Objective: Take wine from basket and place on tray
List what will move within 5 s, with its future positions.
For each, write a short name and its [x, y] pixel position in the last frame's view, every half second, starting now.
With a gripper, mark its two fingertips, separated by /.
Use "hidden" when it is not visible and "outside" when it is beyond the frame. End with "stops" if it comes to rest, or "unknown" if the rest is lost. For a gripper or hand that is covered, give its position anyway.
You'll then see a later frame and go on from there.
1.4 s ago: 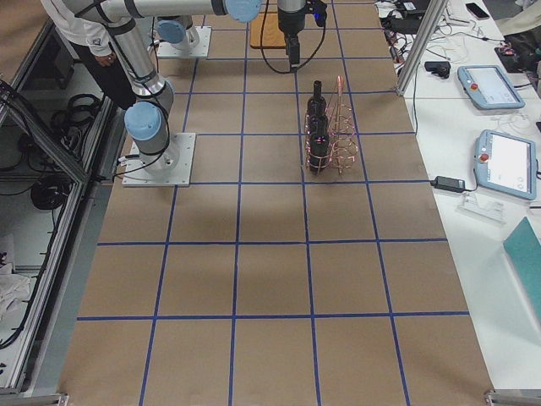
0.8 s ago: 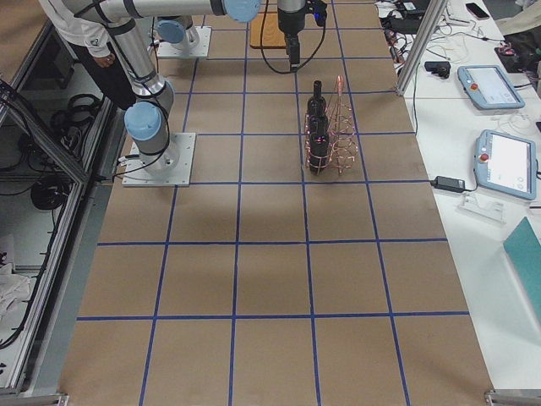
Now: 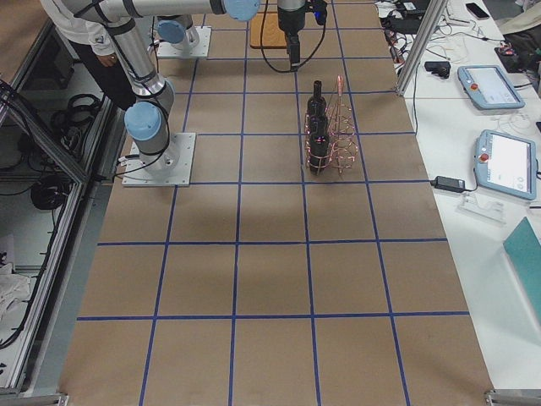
robot's right gripper: [291, 55]/[295, 71] [292, 55]/[296, 72] [294, 57]/[297, 73] [301, 60]/[304, 77] [313, 73]/[317, 90] [318, 82]/[323, 96] [320, 90]/[325, 104] [320, 92]/[325, 107] [318, 95]/[323, 109] [316, 98]/[320, 111] [316, 101]/[320, 113]

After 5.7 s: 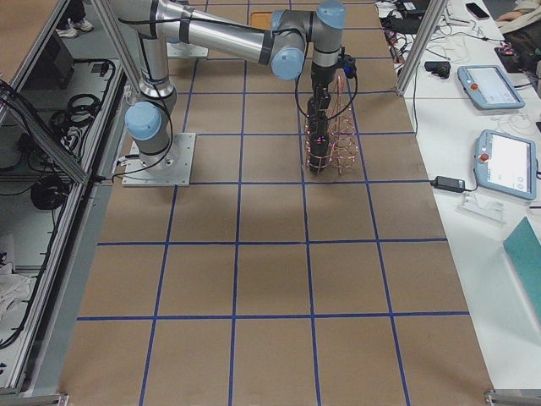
dark wine bottle: [318, 129] [318, 129] [318, 125] [319, 119] [314, 109] [306, 95] [297, 79] [288, 63] [283, 56] [281, 53] [276, 57]
robot's right gripper: [317, 104]/[320, 114] [316, 105]/[319, 114] [315, 105]/[317, 111] [319, 98]/[321, 104] [315, 82]/[317, 88] [301, 66]/[303, 72] [289, 50]/[291, 56] [281, 33]/[282, 38] [280, 26]/[280, 31] [276, 27]/[276, 32] [271, 34]/[271, 38]

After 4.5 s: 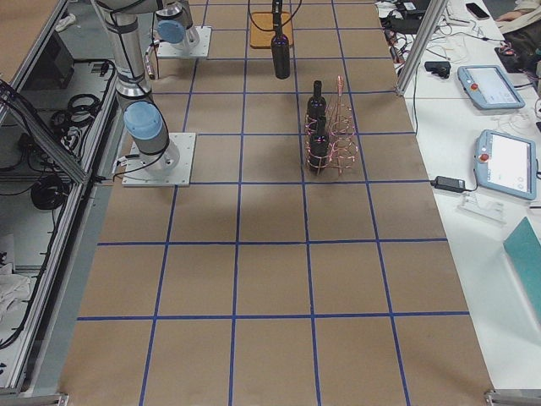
dark wine bottle: [281, 52] [277, 57] [273, 61] [271, 63] [273, 63] [275, 63] [275, 63] [275, 63] [275, 63] [275, 60] [276, 54]
robot's left gripper: outside outside outside outside outside outside [282, 6]/[285, 18] [274, 25]/[275, 38] [273, 30]/[274, 41] [274, 35]/[274, 39] [275, 26]/[275, 31]
robot's right gripper: [276, 27]/[276, 32] [272, 34]/[271, 38] [268, 40]/[267, 44] [269, 38]/[268, 42] [276, 23]/[276, 36] [292, 15]/[292, 29] [295, 31]/[296, 46] [300, 42]/[300, 58] [301, 43]/[301, 59] [303, 47]/[303, 63] [303, 48]/[303, 65]

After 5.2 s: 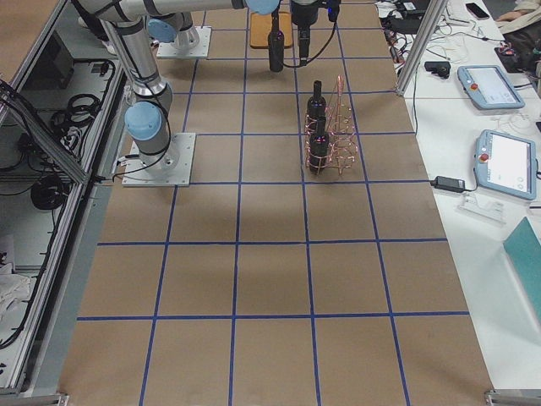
dark wine bottle: [276, 47] [271, 27] [267, 12] [268, 10] [269, 9] [269, 11] stops
robot's left gripper: [275, 20]/[275, 25] outside outside outside outside outside outside outside outside outside outside

